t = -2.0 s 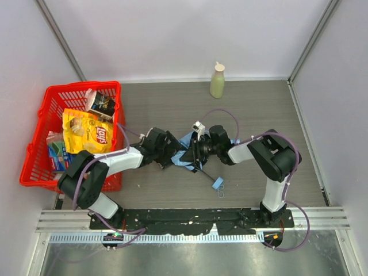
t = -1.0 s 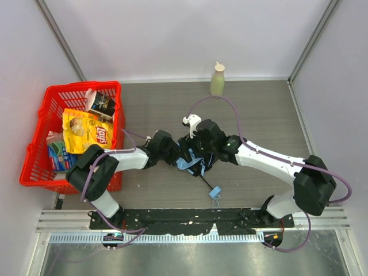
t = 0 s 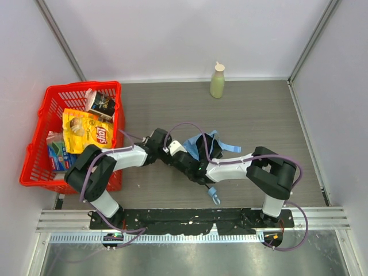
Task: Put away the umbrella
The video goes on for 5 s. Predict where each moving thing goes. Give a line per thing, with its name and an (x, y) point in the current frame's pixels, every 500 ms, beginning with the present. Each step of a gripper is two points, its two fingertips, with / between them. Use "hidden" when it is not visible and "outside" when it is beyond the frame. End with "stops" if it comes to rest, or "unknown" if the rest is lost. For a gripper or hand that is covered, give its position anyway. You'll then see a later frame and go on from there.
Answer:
robot's left gripper: (180, 160)/(184, 156) (174, 161)/(186, 148) (180, 155)/(182, 152) (182, 157)/(185, 152) (180, 159)/(184, 154) (179, 159)/(183, 154) (168, 163)/(180, 150) (174, 157)/(182, 150) (180, 154)/(182, 150) (180, 156)/(183, 151) (179, 157)/(182, 152)
robot's right gripper: (186, 163)/(188, 161) (182, 161)/(184, 159) (182, 161)/(184, 160) (181, 167)/(193, 158) (182, 170)/(193, 158) (184, 163)/(189, 158) (182, 162)/(186, 158) (182, 165)/(183, 163) (182, 163)/(186, 161) (185, 165)/(201, 165) (183, 160)/(199, 159)

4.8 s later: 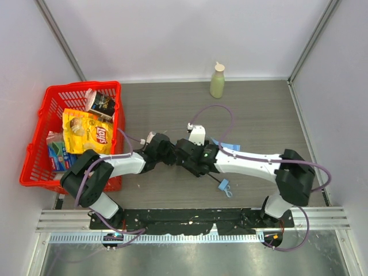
robot's left gripper: (179, 157)/(183, 152) (178, 157)/(182, 152) (178, 157)/(182, 152) (178, 158)/(181, 153) (177, 158)/(181, 154) (178, 159)/(181, 154) (175, 161)/(182, 151) (172, 162)/(183, 149) (180, 156)/(181, 155) (182, 158)/(185, 154) (182, 159)/(185, 155)
robot's right gripper: (181, 158)/(198, 158) (192, 174)/(207, 170) (182, 167)/(197, 162) (205, 176)/(219, 171) (175, 168)/(191, 160) (182, 169)/(193, 157) (184, 165)/(189, 160) (178, 165)/(182, 162) (180, 162)/(183, 160) (183, 168)/(194, 161) (184, 169)/(195, 159)

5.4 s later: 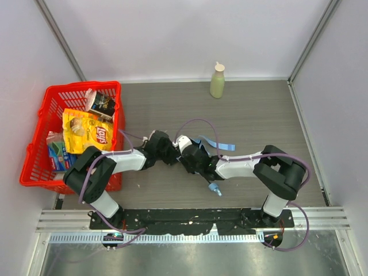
robot's left gripper: (181, 158)/(185, 154) (174, 159)/(186, 146) (176, 156)/(181, 150) (179, 154)/(182, 150) (179, 154)/(182, 150) (179, 154)/(182, 150) (177, 156)/(180, 152) (177, 156)/(180, 152) stops
robot's right gripper: (186, 163)/(190, 159) (183, 164)/(187, 160) (182, 164)/(186, 161) (187, 162)/(200, 162) (186, 154)/(200, 155) (203, 171)/(216, 170) (202, 135)/(215, 144) (195, 136)/(203, 148) (208, 133)/(208, 133) (208, 127)/(209, 127) (203, 121)/(209, 125)

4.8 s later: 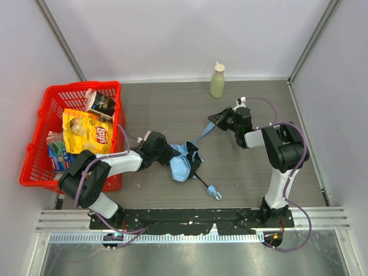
light blue folding umbrella: (190, 162) (190, 162) (190, 162) (190, 162) (190, 162) (191, 161) (192, 159) (193, 158) (196, 155) stops
robot's left gripper: (175, 158)/(178, 154) (175, 158)/(178, 154) (175, 158)/(178, 154) (175, 158)/(178, 154) (175, 159)/(179, 154) (176, 159)/(179, 155) (176, 158)/(179, 154) (174, 158)/(185, 145) (180, 155)/(186, 149) (185, 153)/(187, 150) (186, 154)/(190, 150)
robot's right gripper: (208, 118)/(209, 118) (184, 136)/(193, 134) (192, 149)/(195, 147) (211, 149)/(216, 147) (177, 166)/(187, 153) (178, 168)/(186, 156) (183, 162)/(185, 159) (183, 161)/(187, 158) (185, 160)/(188, 158) (185, 160)/(193, 156) (193, 161)/(198, 157)

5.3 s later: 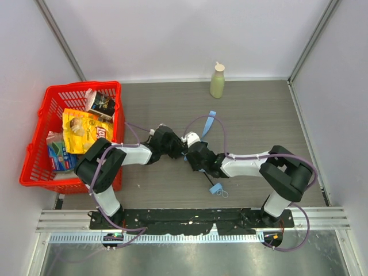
light blue folding umbrella: (197, 156) (197, 155) (194, 156) (194, 158) (194, 160) (194, 161) (194, 162) (195, 163) stops
robot's left gripper: (186, 154)/(190, 150) (184, 154)/(191, 147) (182, 155)/(192, 145) (187, 153)/(192, 149) (188, 158)/(193, 153) (188, 160)/(193, 154) (185, 161)/(190, 154) (186, 161)/(191, 155) (185, 162)/(190, 157) (184, 166)/(189, 160) (180, 166)/(185, 160)
robot's right gripper: (192, 161)/(198, 157) (188, 159)/(192, 158) (184, 159)/(187, 159) (184, 162)/(187, 162) (183, 169)/(193, 163) (188, 164)/(197, 156) (187, 164)/(193, 159) (187, 164)/(191, 162) (183, 167)/(194, 161) (186, 172)/(197, 161) (185, 170)/(189, 166)

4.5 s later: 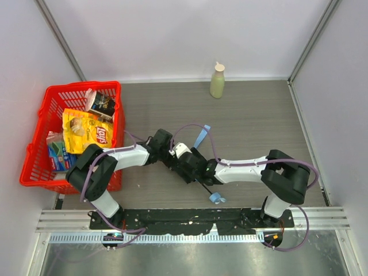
light blue folding umbrella: (193, 166) (194, 166) (196, 165) (195, 165) (195, 160) (195, 155) stops
robot's left gripper: (183, 166)/(188, 160) (180, 166)/(185, 160) (183, 164)/(193, 155) (182, 162)/(193, 152) (178, 161)/(192, 151) (181, 175)/(194, 162) (181, 164)/(190, 151) (180, 151)/(192, 137) (183, 152)/(193, 138) (186, 149)/(192, 141) (189, 148)/(192, 144)
robot's right gripper: (186, 173)/(197, 162) (185, 170)/(189, 166) (188, 167)/(193, 165) (188, 165)/(192, 163) (194, 162)/(198, 160) (192, 155)/(197, 153) (195, 157)/(200, 154) (194, 155)/(199, 153) (191, 155)/(196, 153) (187, 155)/(192, 152) (187, 156)/(198, 150)

